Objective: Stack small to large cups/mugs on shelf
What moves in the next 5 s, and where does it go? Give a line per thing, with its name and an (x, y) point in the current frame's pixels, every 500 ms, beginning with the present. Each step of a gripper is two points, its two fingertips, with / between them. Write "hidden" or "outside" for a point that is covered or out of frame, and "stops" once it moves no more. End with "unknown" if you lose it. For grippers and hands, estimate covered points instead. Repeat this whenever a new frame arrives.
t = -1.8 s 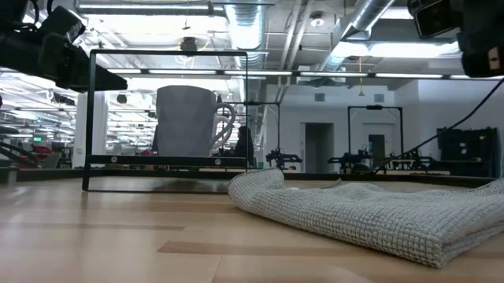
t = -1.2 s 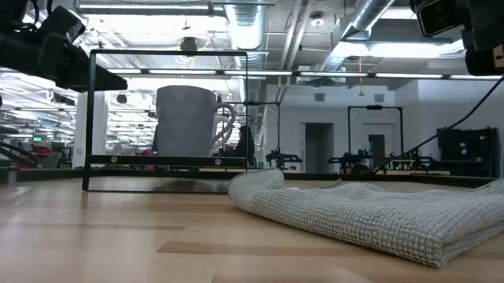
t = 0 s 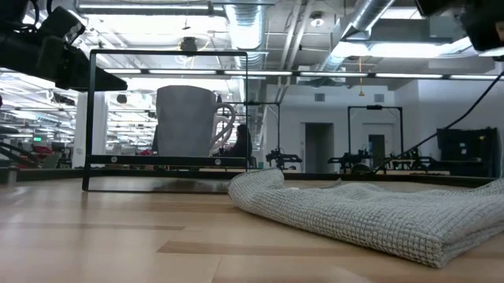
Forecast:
robot's left gripper: (128, 88)/(126, 86) (126, 92)/(124, 91) (126, 92)/(124, 91) (126, 92)/(124, 91) (126, 91)/(123, 89) (128, 85)/(126, 81) (129, 80)/(127, 74) stops
robot's right gripper: outside/(470, 30) outside outside outside outside outside outside outside outside outside outside

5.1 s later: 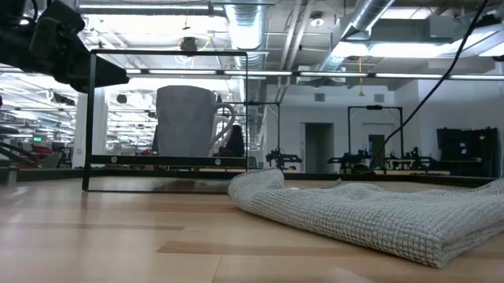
pink ribbed mug: hidden hidden hidden hidden (497, 120) (405, 93) (338, 92) (321, 98) (289, 99) (256, 101) (241, 102)
robot's left gripper: (129, 80)/(126, 75) (128, 83)/(125, 78) (128, 83)/(125, 78) (128, 83)/(125, 78) (128, 84)/(125, 80) (128, 84)/(123, 79) (126, 90)/(121, 85) (124, 91)/(117, 86) (121, 97)/(114, 94) stops
robot's right gripper: outside outside outside outside outside (439, 99)/(445, 98) (360, 98)/(365, 95) (334, 100)/(339, 97) (281, 101)/(285, 100) (267, 106)/(270, 105) (265, 105)/(266, 105)

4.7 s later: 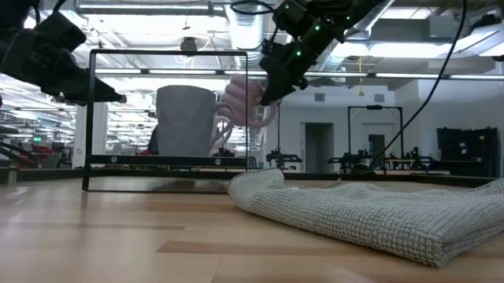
pink ribbed mug: (246, 101) (239, 102) (233, 107) (230, 116) (230, 122) (230, 127) (228, 126) (226, 124) (224, 121) (219, 127) (215, 130)
robot's right gripper: (261, 104)/(263, 104) (259, 101)/(261, 101) (245, 116)/(247, 116) (241, 119)/(242, 119) (241, 123)/(242, 122) (247, 129)/(248, 129) (243, 127)/(245, 126) (245, 122)/(246, 122) (242, 118)/(243, 117) (232, 130)/(233, 129) (231, 127)/(232, 126)

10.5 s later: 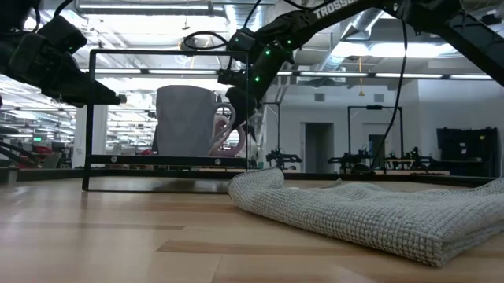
robot's right gripper: (227, 131)/(228, 130) (227, 131)/(228, 130) (227, 131)/(228, 130) (227, 131)/(228, 130) (226, 131)/(228, 129) (225, 130)/(227, 128) (226, 131)/(228, 128) (228, 130)/(231, 127) (238, 137)/(240, 132) (267, 146)/(267, 140) (279, 115)/(282, 113)

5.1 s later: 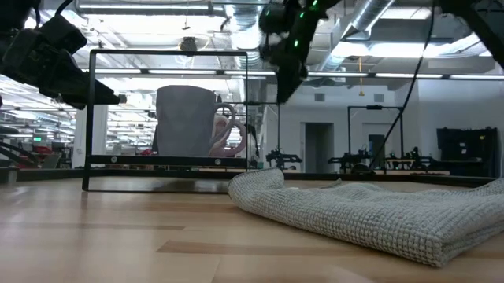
robot's left gripper: (119, 102)/(112, 96) (122, 95)/(115, 89) (127, 88)/(123, 83) (127, 88)/(128, 86) (125, 77)/(129, 76) (120, 75)/(127, 76) (116, 72)/(125, 73) (117, 70)/(126, 70) (123, 87)/(131, 87) (124, 101)/(133, 100) (127, 98)/(135, 97)
robot's right gripper: (279, 106)/(282, 105) (297, 72)/(302, 73) (324, 65)/(330, 68) (351, 69)/(362, 69) (368, 76)/(381, 76) (382, 83)/(395, 83) (392, 87)/(405, 88) (397, 88)/(411, 90) (396, 96)/(410, 97) (397, 97)/(411, 98) (397, 104)/(411, 104)

